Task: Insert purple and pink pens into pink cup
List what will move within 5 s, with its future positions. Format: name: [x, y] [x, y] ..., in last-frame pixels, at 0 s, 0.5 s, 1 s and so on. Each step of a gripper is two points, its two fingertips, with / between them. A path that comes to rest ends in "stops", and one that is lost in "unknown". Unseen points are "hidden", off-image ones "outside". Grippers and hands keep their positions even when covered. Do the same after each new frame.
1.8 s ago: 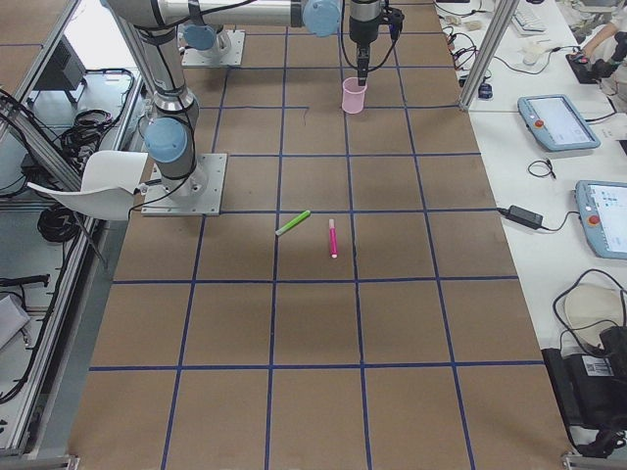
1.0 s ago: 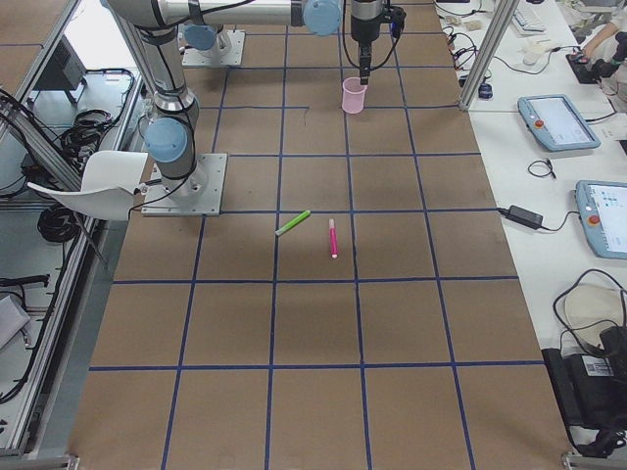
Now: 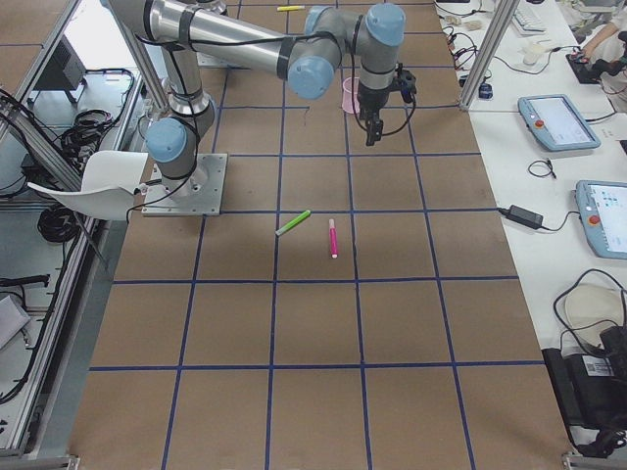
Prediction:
pink pen: [333, 238] [333, 238] [333, 238] [333, 238] [333, 238] [333, 238] hidden hidden hidden hidden [354, 206]
robot's left gripper: outside outside outside outside [309, 1]/[323, 5] [310, 6]/[325, 9] [310, 8]/[325, 11] [312, 12]/[321, 14] [316, 10]/[319, 11] [326, 3]/[328, 4] outside
robot's right gripper: [363, 121]/[369, 145] [347, 174]/[366, 197] [339, 213]/[365, 231] [334, 231]/[363, 238] [332, 236]/[360, 234] [322, 239]/[348, 234] [322, 240]/[344, 236] [331, 246]/[344, 244] [335, 247]/[341, 246] [338, 246]/[344, 245] [352, 214]/[358, 214]

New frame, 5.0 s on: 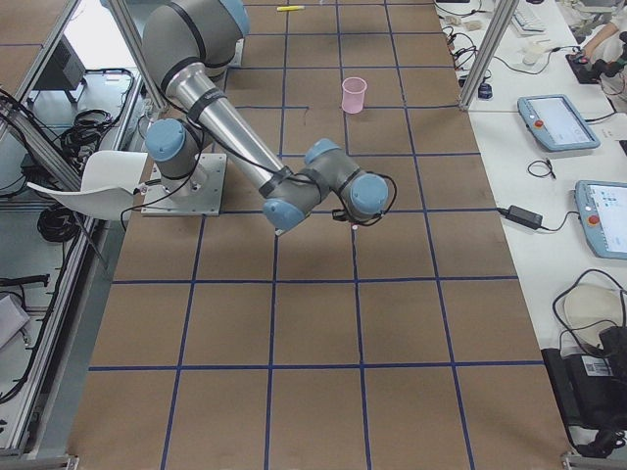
pink pen: [354, 210] [354, 164] [354, 118] [353, 82] [353, 80] [353, 86] [353, 91] [353, 94] stops
robot's left gripper: outside outside outside outside outside outside outside outside [353, 3]/[356, 5] [359, 16]/[362, 17] [358, 36]/[361, 38]
robot's right gripper: [351, 218]/[357, 218] [359, 151]/[365, 151] [356, 105]/[361, 106] [350, 84]/[354, 85] [349, 81]/[354, 82] [352, 86]/[357, 86] [352, 90]/[357, 90] [353, 77]/[373, 75] [363, 72]/[387, 73] [351, 66]/[371, 77] [349, 56]/[356, 74]

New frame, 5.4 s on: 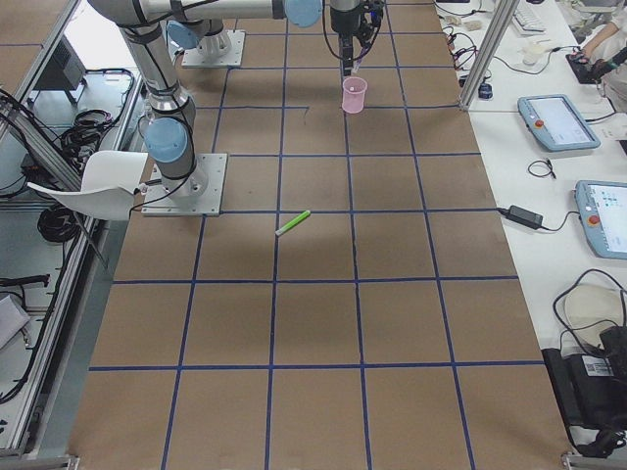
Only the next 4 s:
purple pen: [359, 60] [358, 66] [357, 73] [357, 80] [357, 88] stops
robot's left gripper: [364, 46]/[367, 47] [365, 54]/[368, 56] [362, 60]/[365, 61] [360, 62]/[363, 64] [357, 64]/[361, 66] [353, 60]/[365, 66] [354, 52]/[367, 59] [354, 32]/[361, 39] [340, 2]/[340, 14]

